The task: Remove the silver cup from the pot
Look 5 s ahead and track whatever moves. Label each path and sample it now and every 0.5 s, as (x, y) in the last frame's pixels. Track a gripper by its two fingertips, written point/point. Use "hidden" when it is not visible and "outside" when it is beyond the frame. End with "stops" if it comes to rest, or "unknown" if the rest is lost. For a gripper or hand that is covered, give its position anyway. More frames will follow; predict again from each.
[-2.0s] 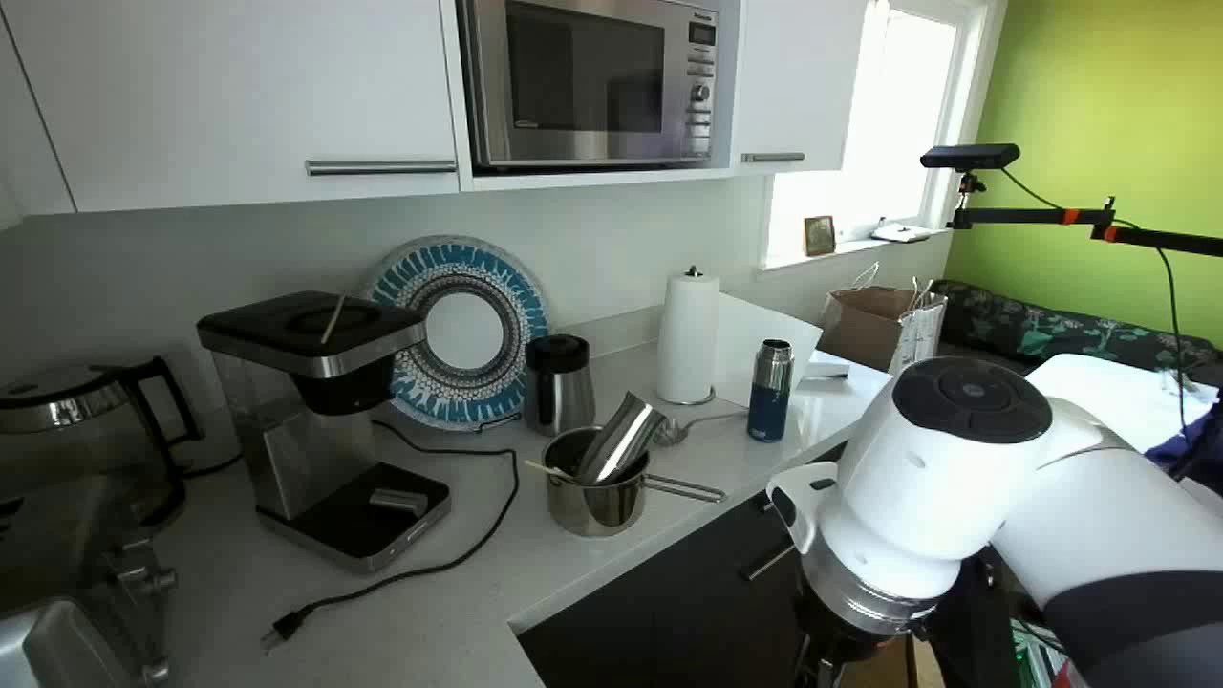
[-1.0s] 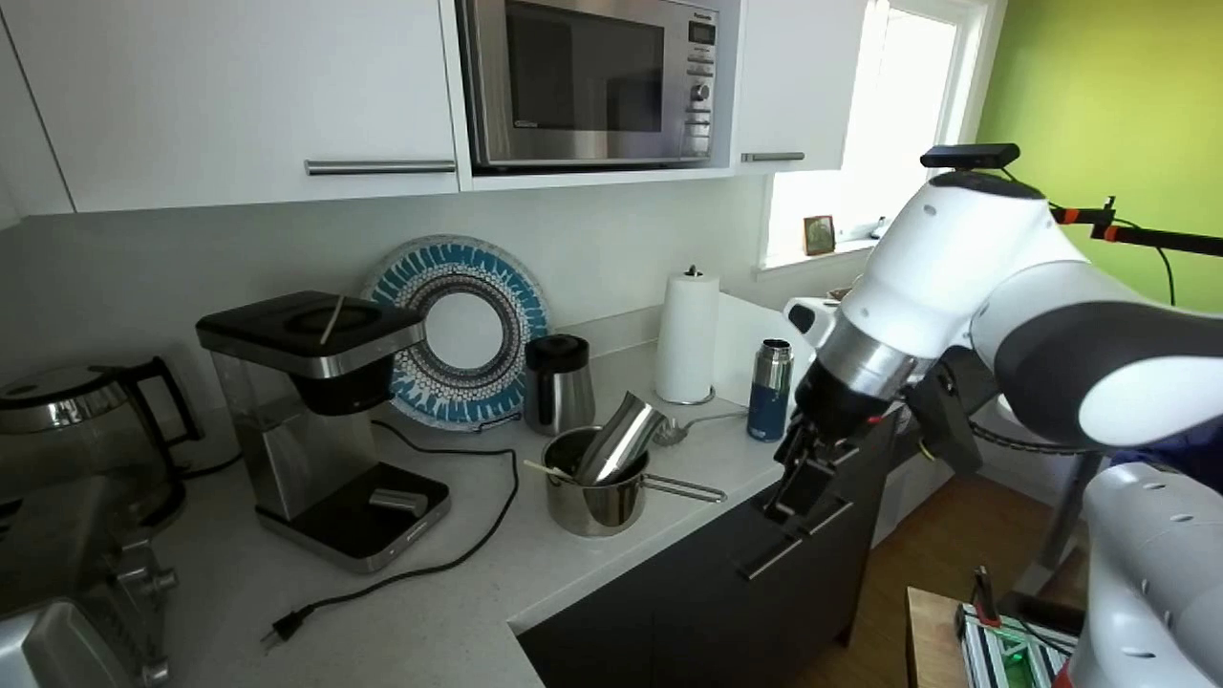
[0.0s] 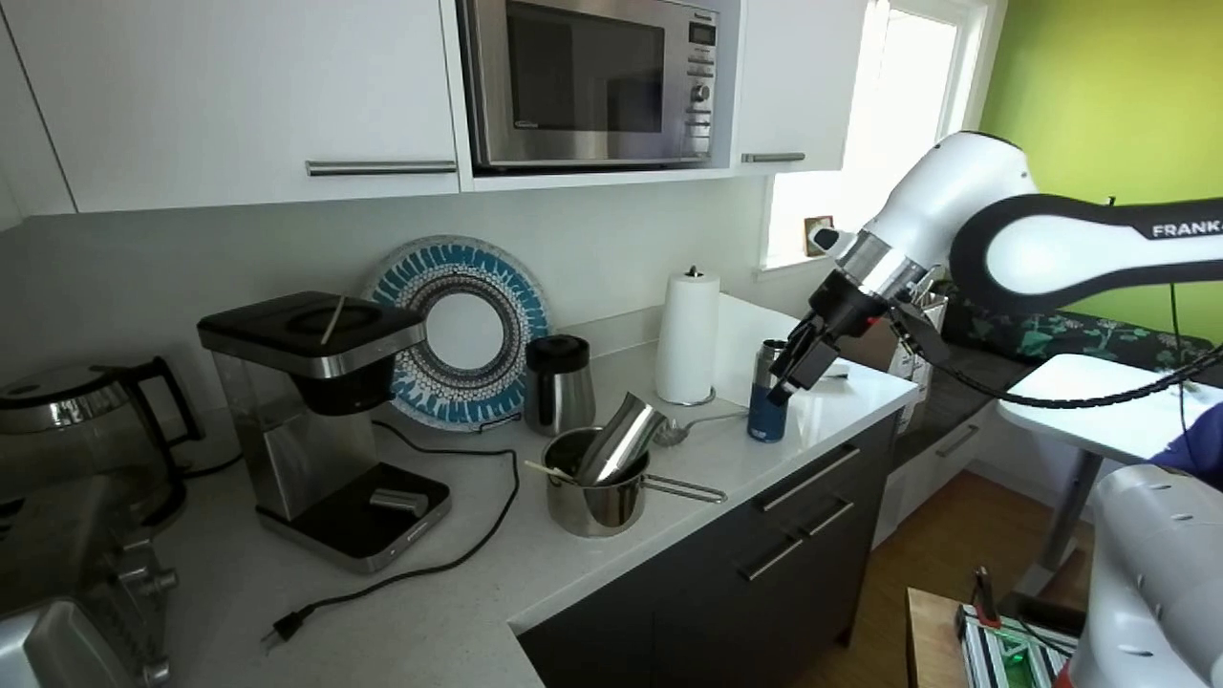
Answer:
silver cup: (617, 443) (617, 443) (617, 443) (617, 443) (617, 443) (616, 443) (613, 442) (611, 437) (611, 425) (620, 372) (651, 340)
gripper: (771, 377)/(769, 404) (754, 362)/(761, 372) (745, 362)/(754, 375) (699, 375)/(712, 387) (677, 384)/(691, 395) (667, 403)/(679, 415) (643, 426)/(655, 438) (629, 437)/(633, 441) (631, 435)/(632, 436) (640, 370)/(642, 372) (680, 327)/(681, 329)

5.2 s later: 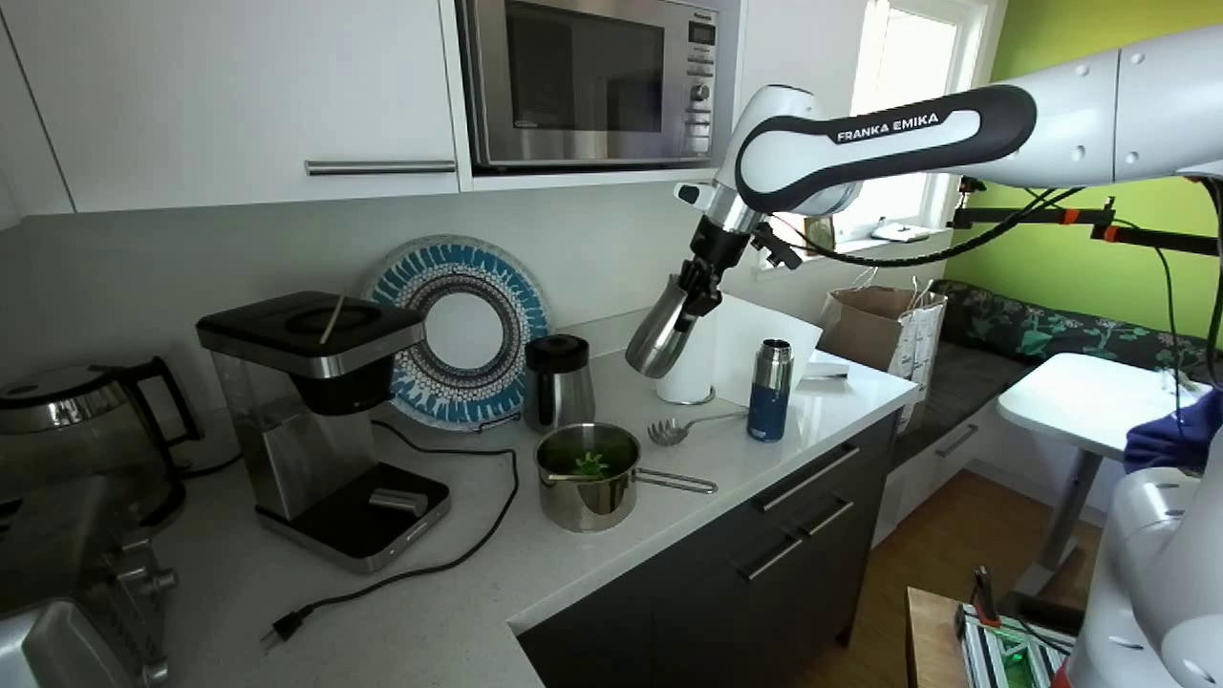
silver cup: (663, 329) (666, 321) (672, 330) (670, 347) (670, 370) (673, 374) (673, 375) (664, 374) (651, 381) stops
gripper: (680, 329)/(681, 330) (680, 306)/(680, 307) (679, 330)/(679, 331) (680, 348)/(680, 349) (674, 364)/(674, 365) (675, 368)/(675, 369) (688, 371)/(689, 372) (673, 370)/(674, 371) (659, 375)/(660, 377) (642, 356)/(650, 370) (590, 318)/(605, 347)

